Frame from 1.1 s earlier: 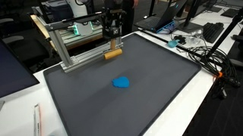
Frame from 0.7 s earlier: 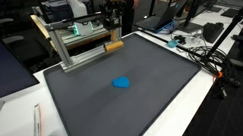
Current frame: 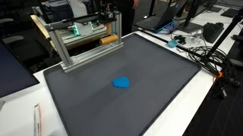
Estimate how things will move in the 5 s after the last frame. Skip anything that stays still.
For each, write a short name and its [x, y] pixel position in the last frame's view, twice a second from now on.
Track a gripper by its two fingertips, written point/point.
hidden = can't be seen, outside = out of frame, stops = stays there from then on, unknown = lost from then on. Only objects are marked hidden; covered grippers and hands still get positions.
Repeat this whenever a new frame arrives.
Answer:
wooden roller tool: [109, 34] [110, 30] [109, 31] [109, 30] [108, 30] [106, 28] stops
gripper: [105, 20]/[111, 19] [105, 14]/[112, 13] [104, 15]/[111, 14] [105, 15]/[111, 14] [104, 15]/[110, 14] [101, 14]/[108, 13] [100, 13]/[106, 12] [98, 13]/[108, 11] [96, 10]/[109, 8] [96, 0]/outside outside

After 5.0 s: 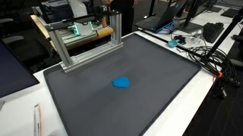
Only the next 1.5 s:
gripper: outside outside [119, 10]/[134, 9] [121, 18]/[137, 16]

